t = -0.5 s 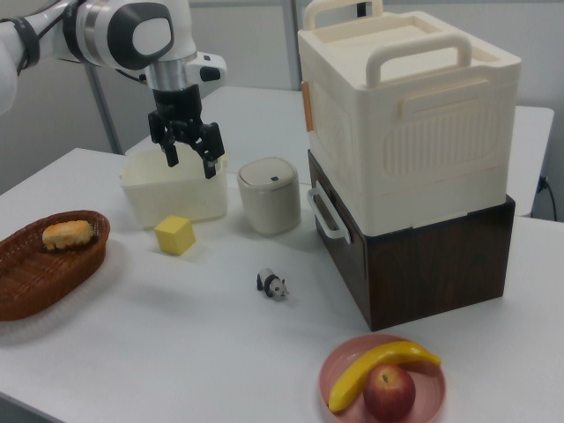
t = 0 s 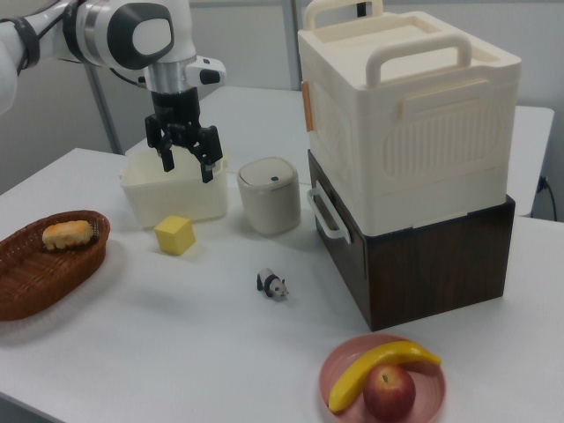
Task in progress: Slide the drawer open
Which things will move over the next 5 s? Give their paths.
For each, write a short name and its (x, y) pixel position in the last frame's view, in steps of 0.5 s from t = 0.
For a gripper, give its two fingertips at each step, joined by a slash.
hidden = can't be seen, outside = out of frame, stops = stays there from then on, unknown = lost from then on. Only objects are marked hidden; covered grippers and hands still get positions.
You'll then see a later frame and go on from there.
wooden drawer with white handle: (388, 208) (388, 208) (388, 208) (387, 208) (385, 209) (383, 209) (373, 212) (358, 215) (346, 218) (335, 221) (324, 223)
black two-finger gripper: (168, 170)/(207, 182) (208, 181)/(248, 186) (247, 192)/(288, 190) (275, 204)/(315, 196) (284, 217)/(319, 208) (293, 229)/(322, 220) (288, 235)/(314, 225) (272, 235)/(299, 226) (249, 217)/(281, 206) (225, 194)/(263, 183) (198, 173)/(243, 162)

